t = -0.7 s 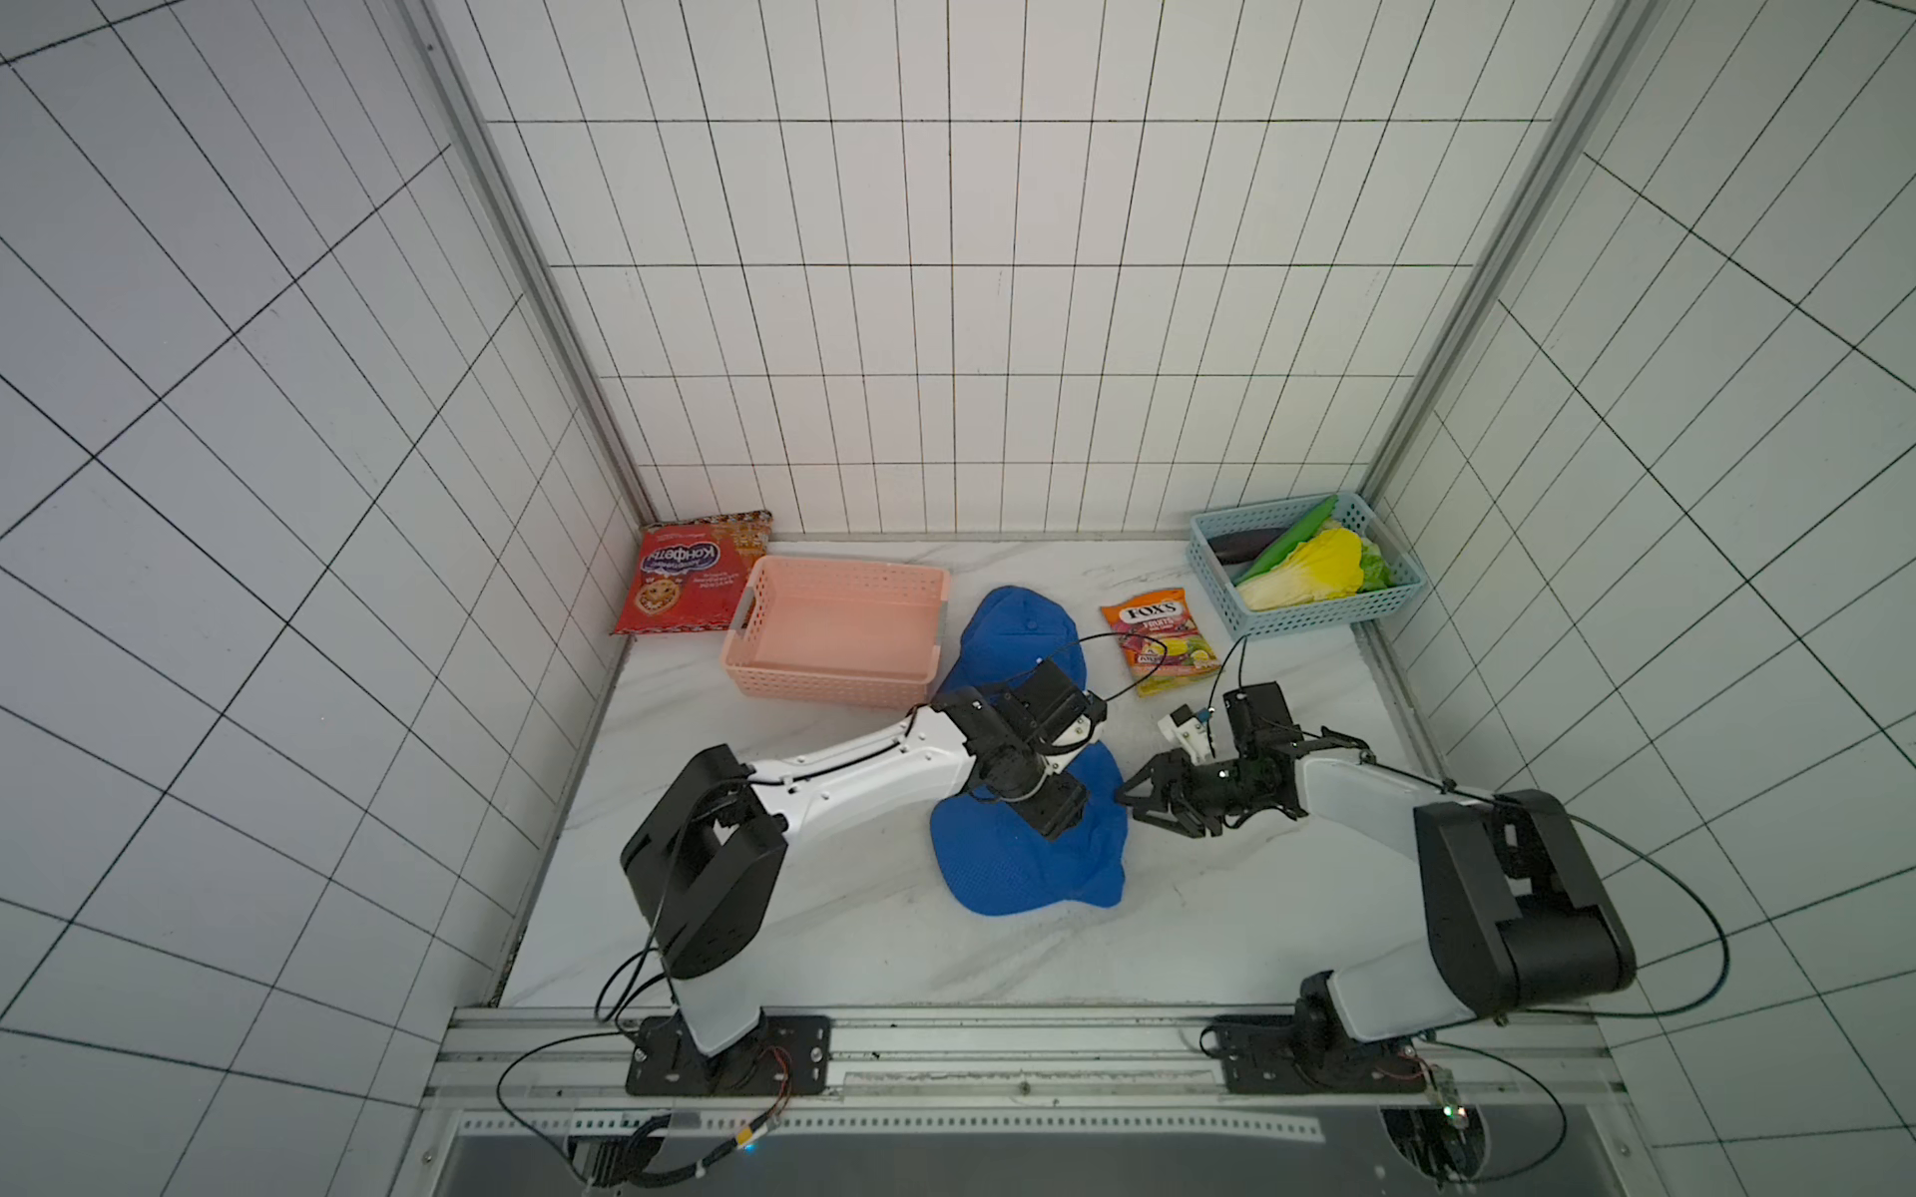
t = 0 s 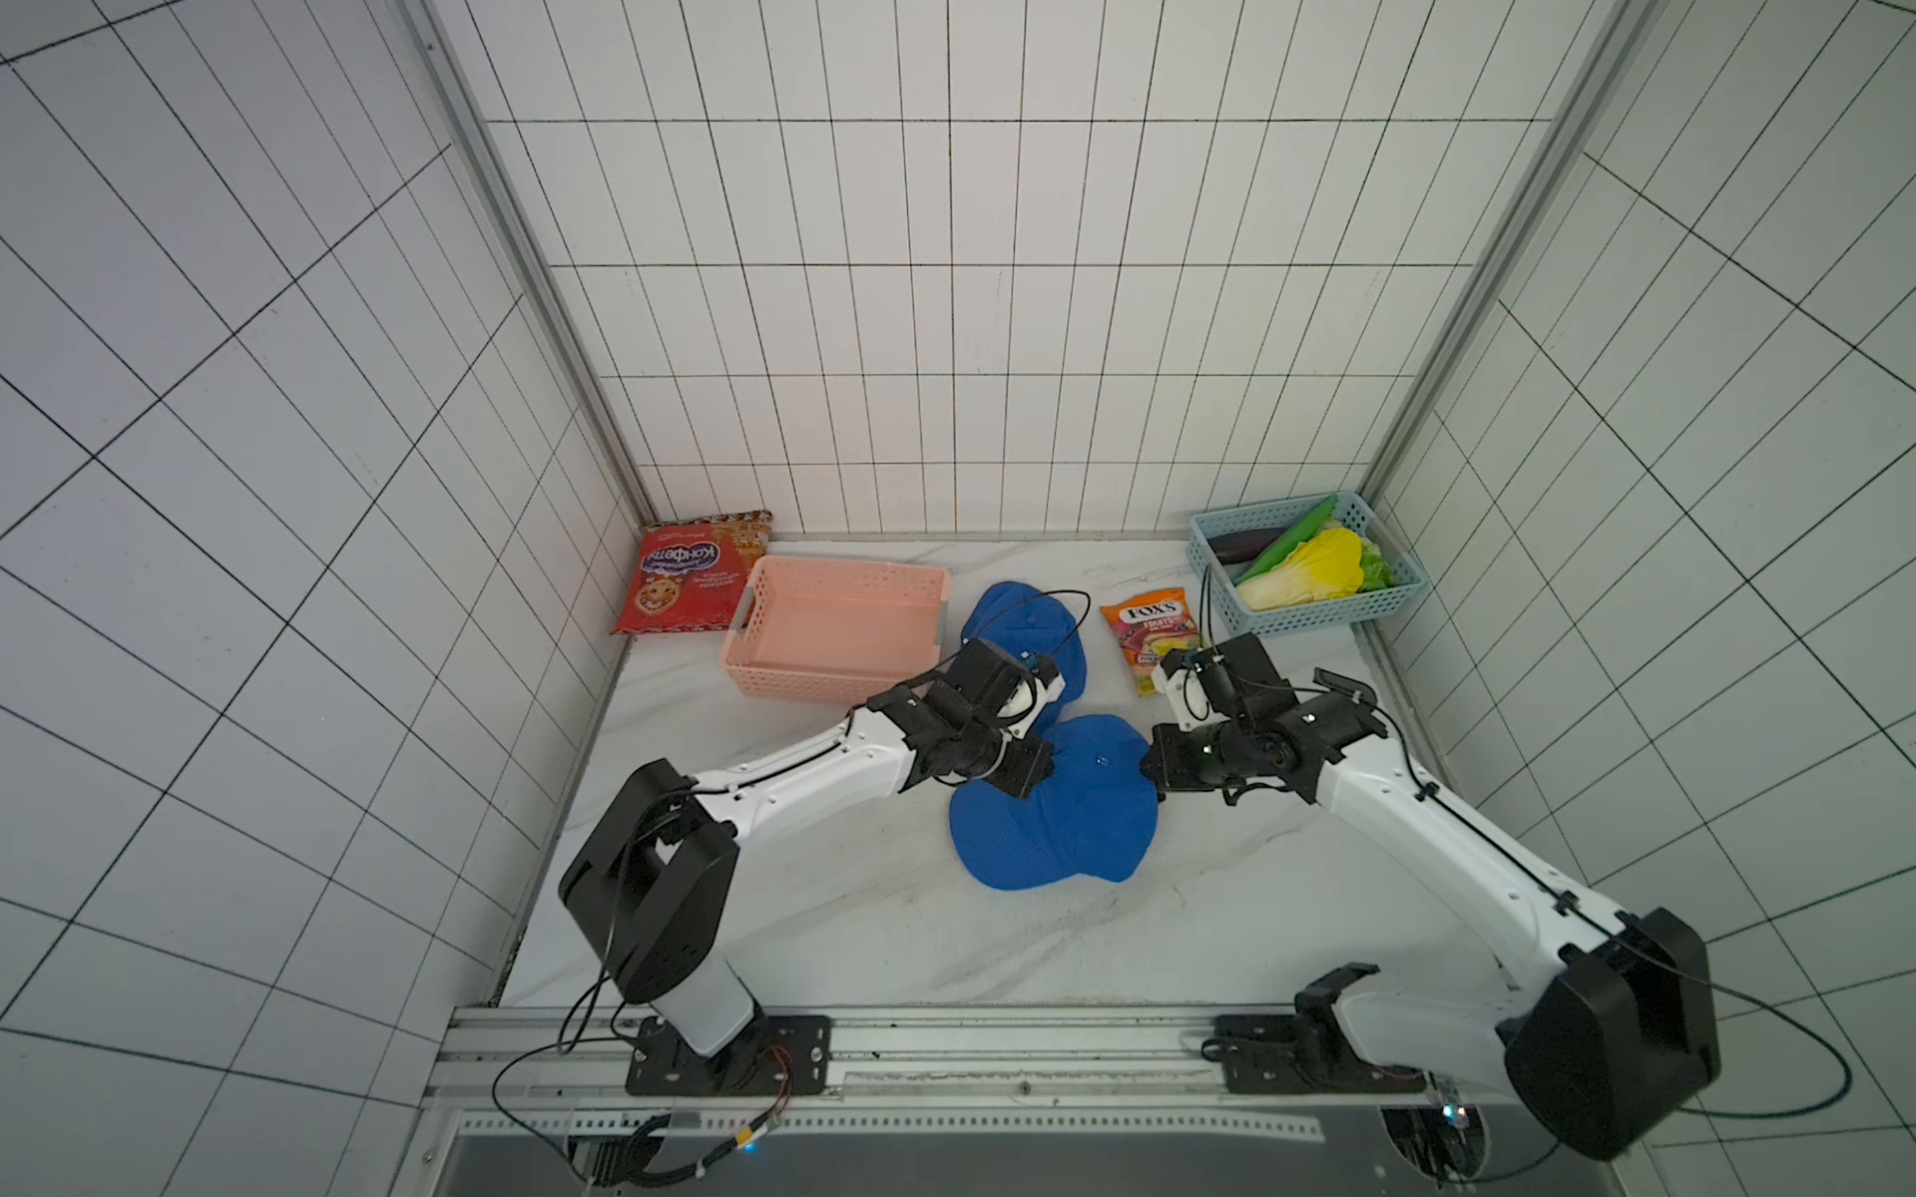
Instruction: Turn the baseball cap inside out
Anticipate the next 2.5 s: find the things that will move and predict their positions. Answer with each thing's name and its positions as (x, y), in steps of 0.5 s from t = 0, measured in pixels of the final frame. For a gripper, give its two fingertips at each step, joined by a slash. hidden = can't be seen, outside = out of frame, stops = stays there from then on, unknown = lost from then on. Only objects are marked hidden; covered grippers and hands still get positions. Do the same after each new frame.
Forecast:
blue baseball cap with black strap: (1057, 805) (1024, 810) (1013, 812) stops
robot's left gripper: (1047, 771)/(1049, 772) (1022, 779)/(1023, 780) (989, 784)/(1003, 787) (909, 687)/(974, 701) (671, 731)/(736, 690) (721, 689)/(790, 673)
robot's right gripper: (1144, 768)/(1150, 768) (1146, 772)/(1194, 774) (1110, 791)/(1148, 797) (1139, 727)/(1193, 734) (1278, 669)/(1350, 703) (1272, 692)/(1348, 714)

